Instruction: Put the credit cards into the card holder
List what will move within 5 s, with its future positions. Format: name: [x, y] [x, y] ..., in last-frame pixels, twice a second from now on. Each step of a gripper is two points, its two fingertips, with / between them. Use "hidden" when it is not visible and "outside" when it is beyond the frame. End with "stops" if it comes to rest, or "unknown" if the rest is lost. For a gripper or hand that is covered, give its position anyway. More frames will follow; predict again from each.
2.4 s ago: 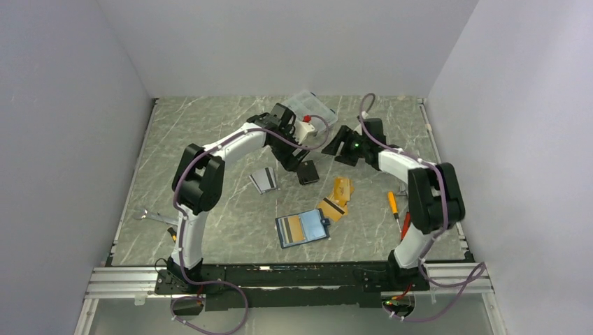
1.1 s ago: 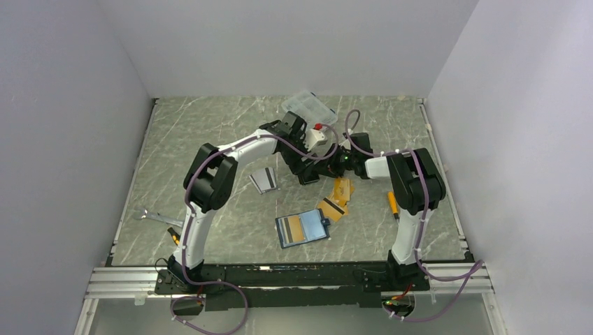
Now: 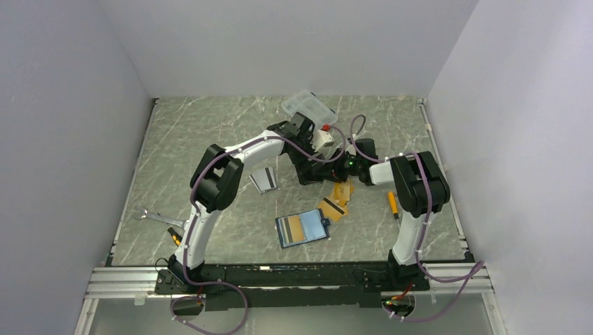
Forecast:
robot's left gripper: [301, 156]/[309, 172] [299, 157]/[308, 173] [296, 158]/[304, 174] [286, 153]/[296, 169] [293, 163]/[303, 178] [299, 168]/[310, 178] [301, 167]/[312, 172] [306, 168]/[313, 170] [305, 171]/[308, 172] stops

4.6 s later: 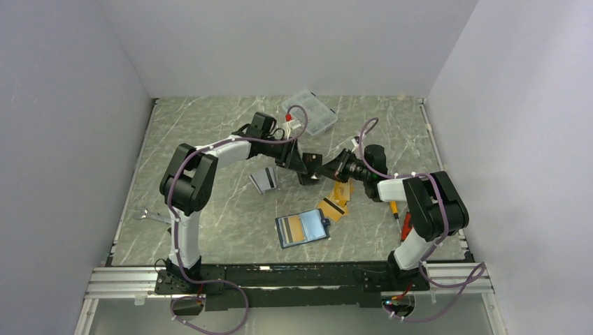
black credit card: [312, 165] [314, 164] [315, 164] [312, 163] [309, 164] [311, 163] [315, 163] [322, 166] [326, 176] [327, 202] [325, 209]
robot's left gripper: [304, 172]/[308, 173] [304, 172]/[306, 173] [301, 168]/[310, 172] [305, 172]/[310, 171] [301, 172]/[303, 170] [300, 170]/[300, 170] [293, 165]/[293, 165] [296, 167]/[296, 167] [296, 170]/[304, 171] [288, 175]/[298, 187] [272, 218]/[276, 237]
robot's right gripper: [317, 169]/[317, 170] [319, 167]/[320, 167] [320, 168]/[321, 169] [313, 168]/[313, 168] [314, 169]/[314, 170] [314, 168]/[314, 168] [322, 166]/[322, 166] [324, 172]/[324, 172] [332, 177]/[332, 177] [332, 205]/[333, 205] [332, 220]/[332, 220]

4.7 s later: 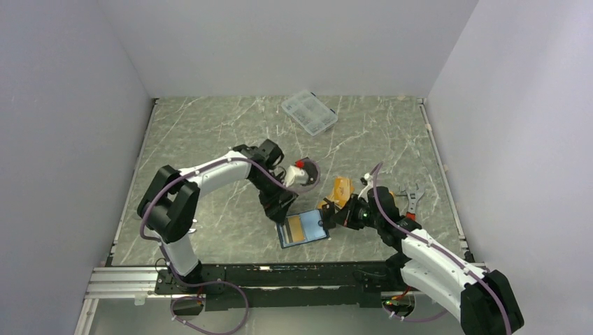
black credit card: [328, 215] [322, 204] [315, 193] [299, 186] [285, 178] [272, 170] [269, 169] [266, 168] [270, 167] [276, 167] [314, 211]
robot's left gripper: [278, 207]/[284, 223] [271, 214]/[274, 235] [244, 143]/[258, 175] [233, 181]/[243, 196] [246, 172]/[257, 193] [262, 177]/[267, 185] [264, 174]/[264, 175] [263, 176]/[263, 176] [262, 177]/[262, 177] [263, 178]/[263, 180] [275, 195]/[281, 208]
robot's right gripper: [332, 218]/[332, 218] [330, 222]/[330, 222] [319, 197]/[319, 197] [299, 187]/[300, 187] [289, 184]/[290, 184] [277, 173]/[277, 173] [272, 170]/[273, 170] [271, 172]/[272, 172] [264, 170]/[265, 169] [272, 167]/[272, 167] [315, 212]/[315, 212]

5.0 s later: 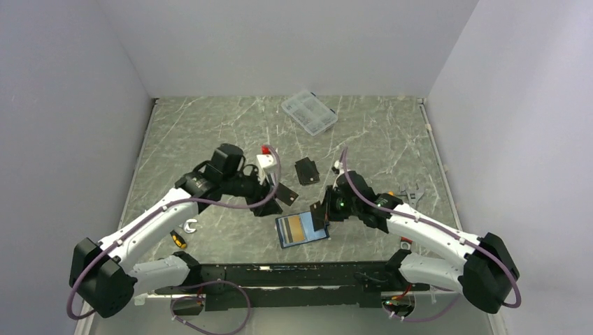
black credit card: [318, 216] [324, 224] [325, 228] [323, 230] [322, 233] [323, 232] [322, 233] [321, 233] [317, 233] [310, 231] [297, 229]
open blue card holder: [302, 229] [302, 229] [302, 229] [300, 229] [297, 229] [296, 229] [296, 229] [296, 229] [295, 229] [289, 227] [283, 224]
robot's left gripper: [276, 196]/[282, 210] [278, 214]/[281, 231] [280, 211]/[281, 228] [278, 211]/[279, 228] [278, 211]/[278, 227] [278, 211]/[277, 226] [278, 212]/[277, 227] [278, 213]/[277, 227] [278, 213]/[277, 227] [275, 210]/[274, 225] [268, 209]/[266, 224]
robot's right gripper: [316, 214]/[317, 214] [324, 222]/[324, 222] [326, 227]/[326, 227] [322, 229]/[322, 229] [319, 232]/[319, 232] [321, 228]/[322, 228] [320, 232]/[321, 232] [318, 232]/[319, 232] [316, 230]/[316, 230] [304, 229]/[304, 229] [290, 225]/[291, 225]

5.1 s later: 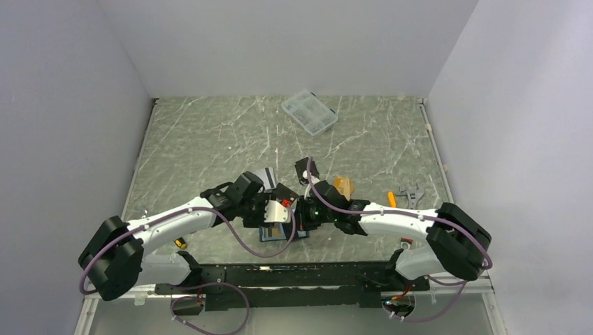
black credit card: [293, 229] [286, 224] [291, 220] [299, 220] [300, 217] [297, 217] [296, 217] [295, 218] [295, 218] [298, 214] [301, 215]
robot's left gripper: [265, 206]/[264, 221] [262, 204]/[260, 219] [267, 218]/[262, 231] [271, 228]/[268, 235] [272, 236]/[269, 241] [270, 235]/[268, 238] [271, 229]/[267, 236] [275, 222]/[272, 230] stops
robot's right gripper: [288, 227]/[288, 226] [281, 225]/[281, 225] [288, 218]/[289, 218] [298, 219]/[298, 219] [299, 213]/[299, 213] [295, 217]/[295, 217] [294, 217]/[294, 217] [293, 218]/[293, 218] [293, 217]/[293, 217] [297, 213]/[298, 213] [299, 213]/[299, 213]

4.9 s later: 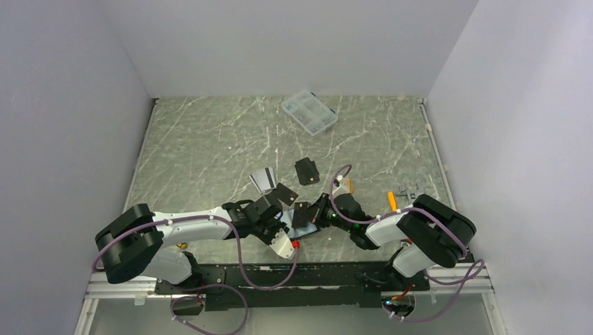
black credit card: [301, 215] [301, 215] [300, 218] [298, 221] [297, 222] [296, 224] [298, 227] [298, 229] [296, 228] [296, 229] hidden
robot's left gripper: [276, 225]/[274, 229] [276, 225]/[274, 229] [276, 225]/[274, 229] [275, 225]/[274, 228] [269, 231]/[267, 234] [271, 237]/[269, 240] [272, 240]/[272, 240] [274, 239]/[274, 239] [272, 237]/[272, 237] [268, 233]/[268, 233] [263, 226]/[263, 226]
robot's right gripper: [299, 213]/[299, 213] [299, 213]/[299, 213] [299, 217]/[299, 217] [296, 221]/[296, 221] [295, 222]/[295, 222] [295, 223]/[295, 223] [296, 227]/[296, 227] [296, 229]/[296, 229] [290, 226]/[292, 227] [291, 227]/[300, 229] [284, 227]/[304, 229]

